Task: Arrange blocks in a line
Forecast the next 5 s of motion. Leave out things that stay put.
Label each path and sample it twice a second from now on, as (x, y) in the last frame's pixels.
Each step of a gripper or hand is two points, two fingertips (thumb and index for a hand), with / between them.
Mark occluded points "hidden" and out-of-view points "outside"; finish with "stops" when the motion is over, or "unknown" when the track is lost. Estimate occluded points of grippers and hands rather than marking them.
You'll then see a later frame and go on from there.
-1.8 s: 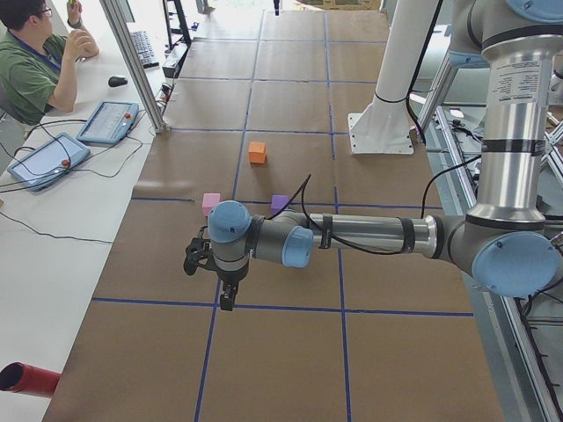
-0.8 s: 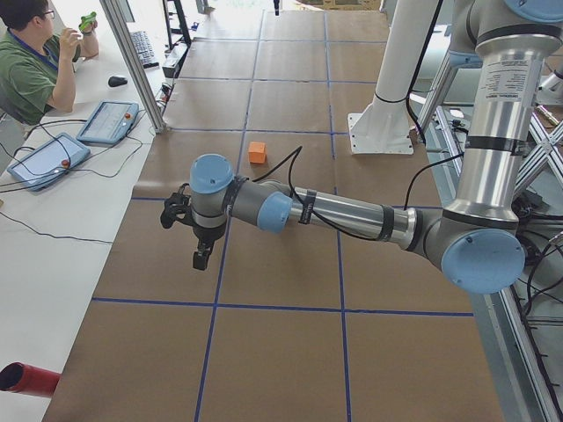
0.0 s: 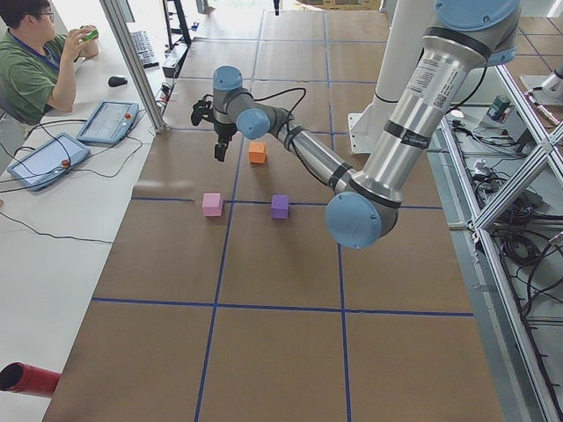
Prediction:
orange block: (257, 153) (257, 153) (257, 153) (257, 153) (257, 153) (257, 153) (253, 149) (249, 143) (248, 155) (248, 176) (247, 196)
left gripper: (218, 161)/(223, 157) (233, 157)/(237, 153) (248, 153)/(252, 148) (251, 154)/(255, 149) (253, 156)/(258, 151) (254, 159)/(258, 153) (251, 155)/(254, 149) (247, 148)/(250, 143) (245, 160)/(249, 154) (245, 181)/(248, 175) (245, 202)/(247, 195)
human hand on the left: (85, 32)/(91, 29) (81, 32)/(84, 29) (77, 32)/(76, 28) (77, 28)/(75, 22) (75, 23)/(78, 16) (83, 39)/(87, 37) (83, 39)/(87, 38) (81, 37)/(85, 35) stops
human hand on the right: (86, 40)/(91, 31) (87, 40)/(92, 36) (87, 41)/(92, 40) (89, 46)/(95, 45) (88, 49)/(94, 46) (87, 48)/(94, 45) (86, 46)/(93, 43) stops

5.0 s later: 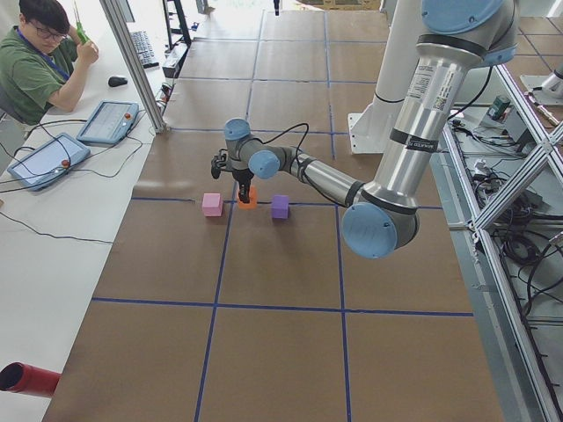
left gripper: (245, 203)/(247, 196) (243, 206)/(247, 199) (243, 208)/(246, 201) (240, 209)/(243, 201) (232, 204)/(236, 196) (221, 215)/(226, 208) (206, 255)/(212, 246) (202, 282)/(207, 273) (207, 297)/(212, 288) (213, 311)/(218, 303) (216, 316)/(220, 307)
human hand on the right: (84, 45)/(91, 41) (84, 46)/(91, 42) (85, 48)/(92, 45) (86, 52)/(93, 49) (88, 57)/(95, 55) stops

